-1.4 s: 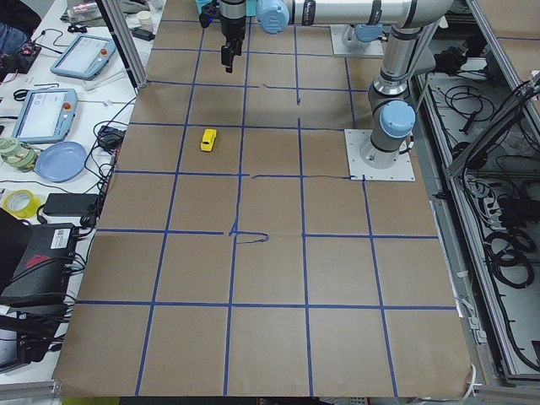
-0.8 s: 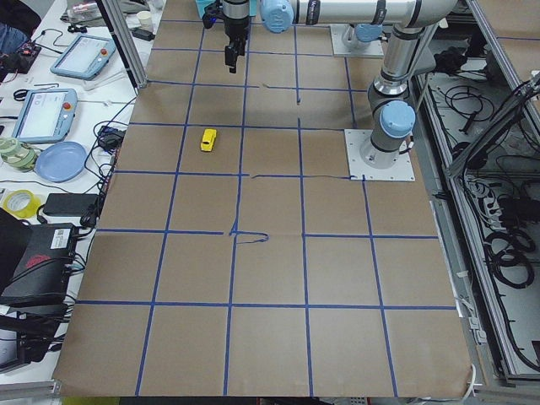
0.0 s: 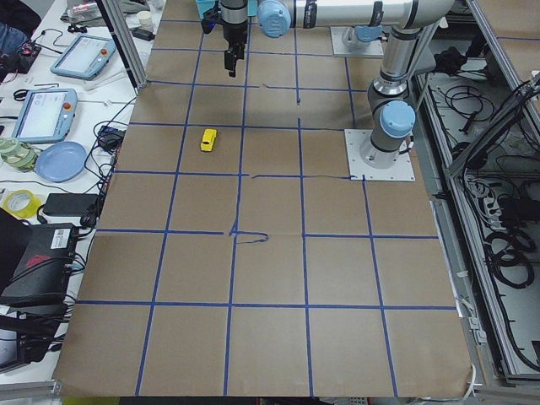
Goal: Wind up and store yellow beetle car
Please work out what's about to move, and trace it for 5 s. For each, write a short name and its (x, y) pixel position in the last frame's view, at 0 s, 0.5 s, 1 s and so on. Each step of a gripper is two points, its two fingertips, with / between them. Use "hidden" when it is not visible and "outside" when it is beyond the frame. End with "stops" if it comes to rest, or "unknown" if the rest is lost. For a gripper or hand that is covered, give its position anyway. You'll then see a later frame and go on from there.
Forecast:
robot's left gripper: (234, 77)/(241, 60) (234, 77)/(242, 60) (234, 77)/(242, 60) (235, 77)/(240, 60) (233, 83)/(226, 66) (226, 94)/(210, 81) (223, 111)/(203, 104) (221, 124)/(201, 120) (223, 134)/(203, 131) (223, 137)/(203, 135) (217, 138)/(207, 137)

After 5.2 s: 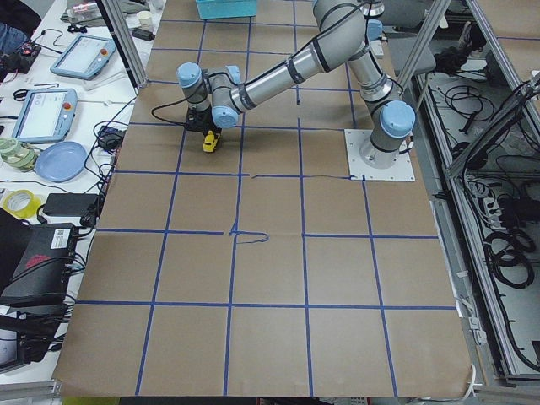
yellow toy beetle car: (211, 141) (211, 132) (211, 123) (211, 114) (211, 121) (212, 129) (211, 142) (209, 155) (212, 151) (216, 141) (229, 97)
robot's left gripper: (215, 137)/(206, 136) (210, 124)/(201, 123) (212, 104)/(204, 103) (215, 108)/(207, 108) (216, 115)/(208, 115) (215, 124)/(207, 124) (214, 137)/(206, 137) (213, 151)/(205, 151) (216, 164)/(207, 163) (216, 162)/(198, 161) (213, 149)/(191, 144)

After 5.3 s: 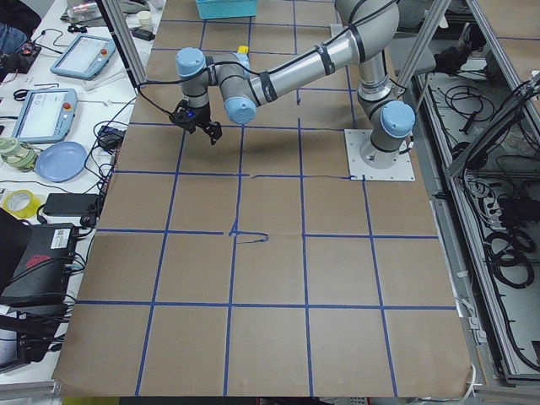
yellow toy beetle car: (242, 54) hidden hidden hidden hidden (253, 20) (253, 20) (253, 20) (253, 20) hidden hidden
robot's left gripper: (213, 144)/(193, 134) (219, 123)/(205, 108) (220, 110)/(212, 94) (224, 98)/(220, 81) (224, 79)/(227, 62) (231, 78)/(236, 61) (233, 77)/(238, 59) (236, 77)/(241, 59) (240, 82)/(245, 64) stops
robot's right gripper: outside outside outside outside outside (263, 3)/(248, 2) (260, 10)/(245, 9) (261, 14)/(245, 13) (260, 18)/(248, 18) (256, 20)/(249, 20) (256, 12)/(248, 11)

